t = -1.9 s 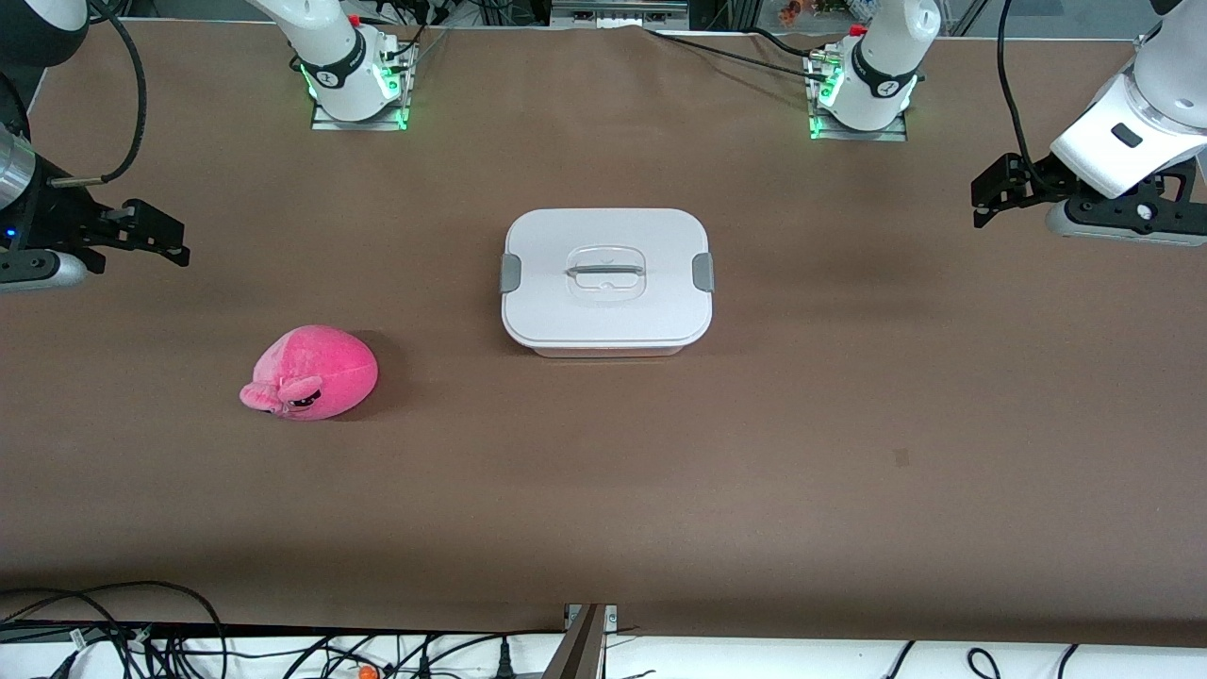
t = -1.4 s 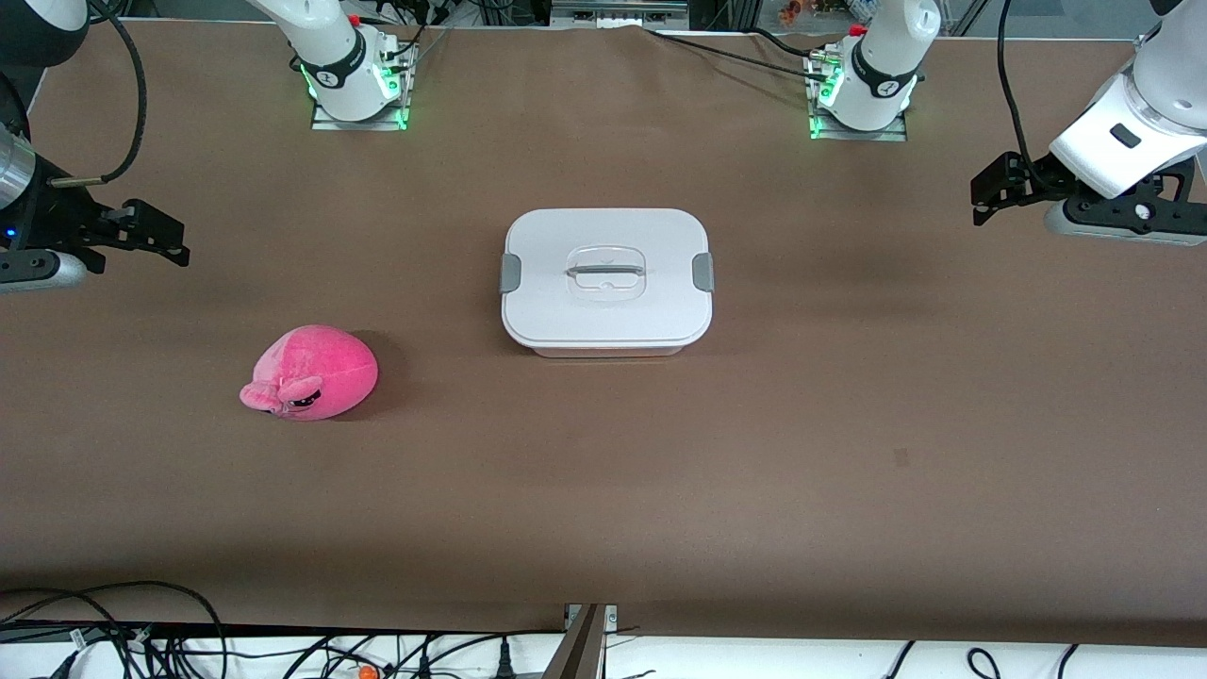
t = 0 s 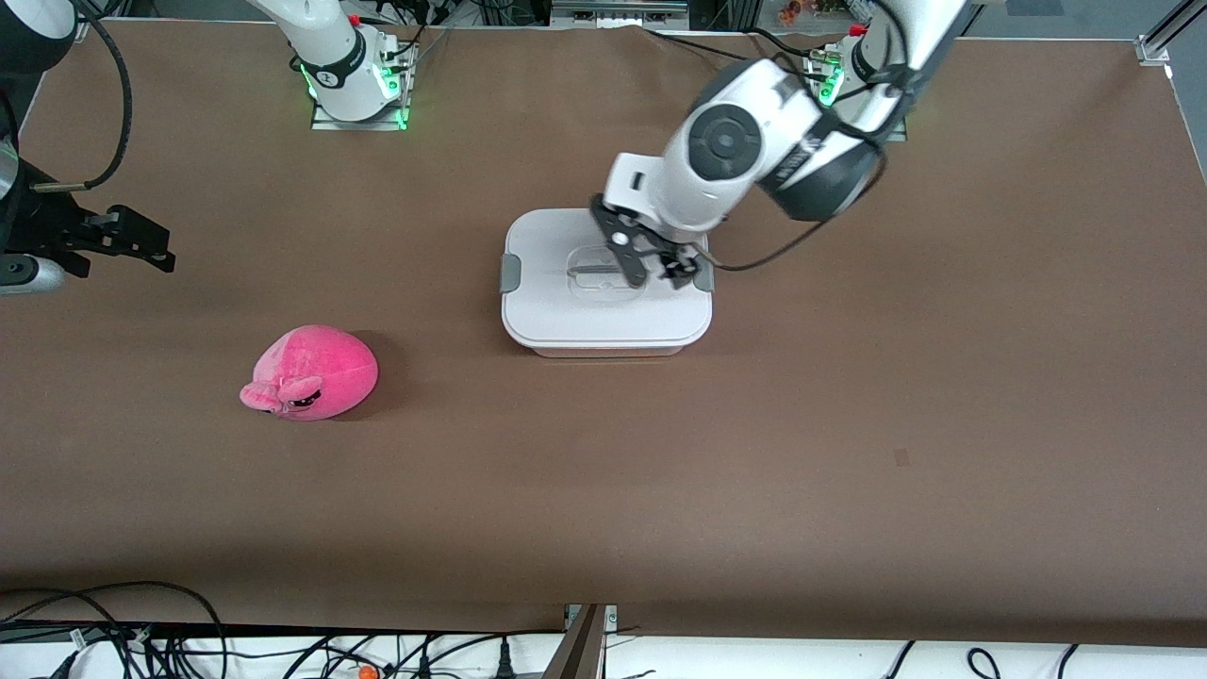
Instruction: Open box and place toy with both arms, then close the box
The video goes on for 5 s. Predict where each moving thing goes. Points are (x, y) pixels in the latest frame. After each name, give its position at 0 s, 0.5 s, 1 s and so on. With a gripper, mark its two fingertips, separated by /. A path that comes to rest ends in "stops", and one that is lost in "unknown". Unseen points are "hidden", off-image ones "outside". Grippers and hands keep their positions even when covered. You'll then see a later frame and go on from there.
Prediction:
white box lid with handle: (607, 277) (607, 277) (607, 277) (607, 275) (643, 248) (745, 252) (861, 271) (905, 278) stops
pink plush toy: (311, 373) (311, 373) (311, 373) (311, 373) (311, 373) (311, 373) (311, 373) (311, 377) (347, 362) (443, 305) (531, 255)
robot's left gripper: (638, 222)/(666, 273) (604, 248)/(621, 297) (603, 260)/(609, 282) (606, 263)/(607, 266) (627, 235)/(628, 238) (743, 231)/(744, 235) (864, 261)/(865, 264) (911, 278)/(912, 282) stops
robot's right gripper: (90, 269)/(168, 265) (86, 270)/(164, 267) (79, 270)/(158, 267) (88, 281)/(166, 278) (165, 327)/(232, 323) (250, 371)/(307, 364) (272, 366)/(314, 359) (285, 364)/(290, 364) (304, 361)/(307, 359) (431, 286)/(433, 282) (531, 222)/(532, 218)

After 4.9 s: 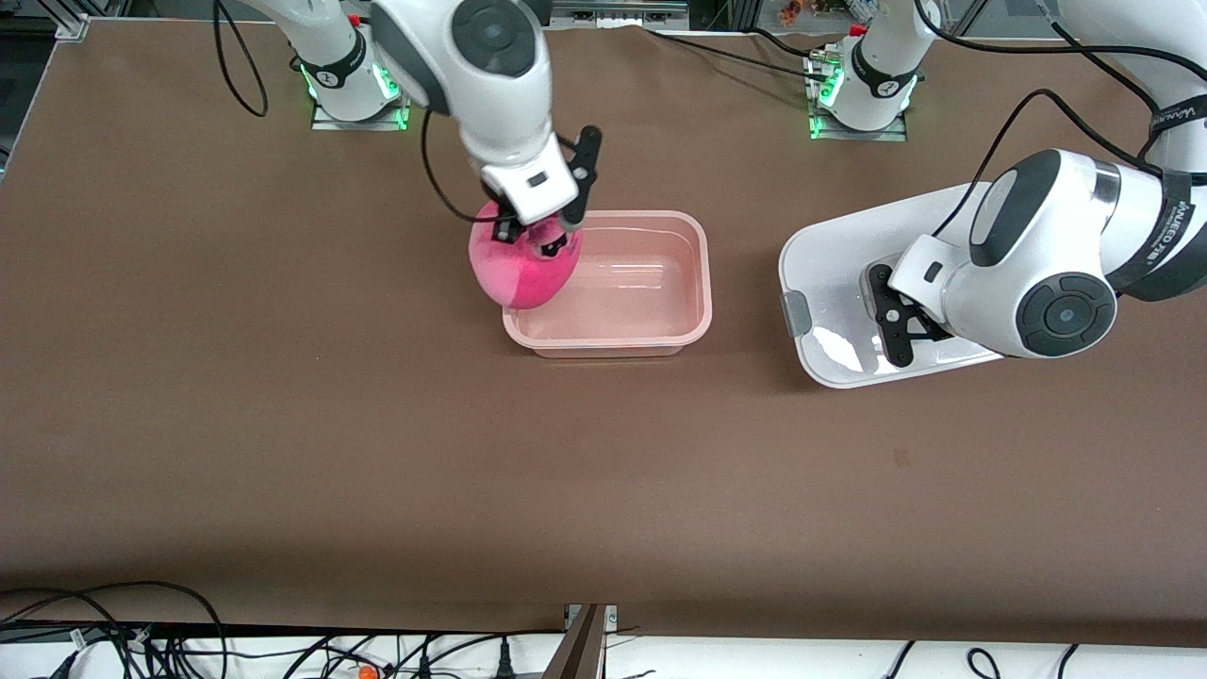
white box lid with handle: (907, 283) (908, 283) (911, 285) (911, 285) (909, 285) (905, 283) (810, 296) (715, 309) (621, 302) (613, 290) (612, 288)
pink plush toy: (522, 255) (551, 256) (565, 268) (576, 291) (594, 297) (622, 300) (622, 300) (622, 300) hidden hidden hidden
robot's left gripper: (909, 283)/(910, 287) (910, 283)/(911, 287) (914, 284)/(914, 288) (913, 284)/(913, 288) (910, 285)/(910, 288) (906, 283)/(907, 288) (864, 285)/(864, 289) (712, 299)/(712, 303) (624, 292)/(623, 295) (613, 282)/(613, 286) (607, 276)/(607, 279)
robot's right gripper: (515, 230)/(517, 226) (552, 240)/(553, 236) (569, 271)/(570, 268) (573, 279)/(574, 275) (600, 303)/(606, 285) (604, 325)/(626, 281) (419, 362)/(476, 319) (219, 292)/(298, 264) (137, 203)/(218, 199) (105, 221)/(185, 217) (93, 221)/(173, 216)

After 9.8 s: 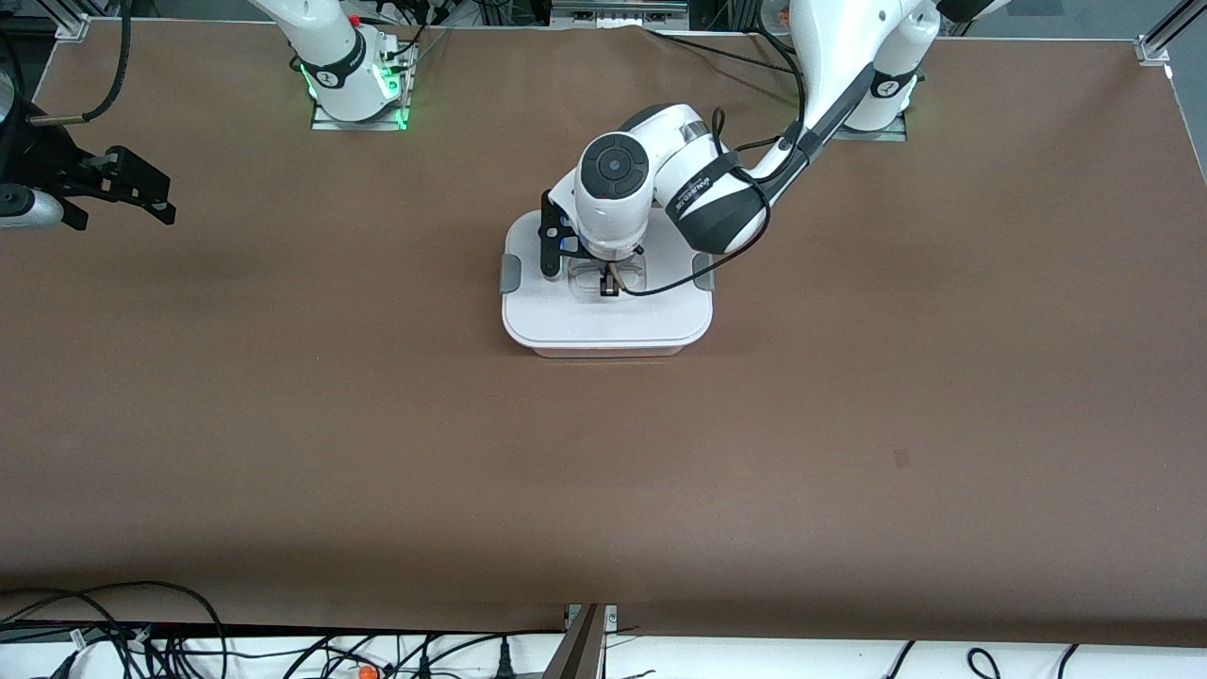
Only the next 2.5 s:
robot's left gripper: (609, 269)/(609, 272) (629, 260)/(633, 291) (727, 234)/(769, 285) (922, 295)/(995, 331) (990, 286)/(1069, 303) (981, 274)/(1055, 279)

